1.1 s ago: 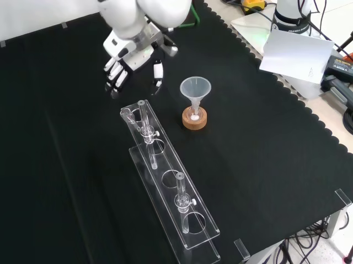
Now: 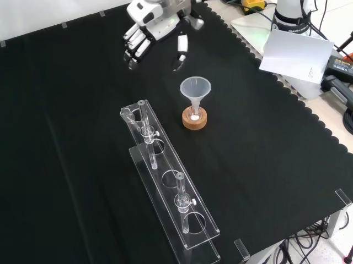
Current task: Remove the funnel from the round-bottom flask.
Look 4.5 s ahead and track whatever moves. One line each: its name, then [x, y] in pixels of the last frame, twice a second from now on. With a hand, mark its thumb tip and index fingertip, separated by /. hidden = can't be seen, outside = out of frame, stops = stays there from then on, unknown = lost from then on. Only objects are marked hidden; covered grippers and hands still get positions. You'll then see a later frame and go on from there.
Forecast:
translucent plastic funnel: [195, 92] [195, 92] [195, 92] [195, 92] [195, 92] [195, 92] [196, 92] [199, 91] [201, 85] [200, 75]
white five-fingered robot hand: [175, 70]/[132, 67] [193, 75]/[148, 75] [210, 81]/[164, 83] [223, 86]/[176, 90] [218, 91]/[172, 96] [215, 95]/[171, 99] [214, 97]/[173, 100] [214, 97]/[178, 98] [215, 93]/[182, 92] [214, 83]/[181, 82]

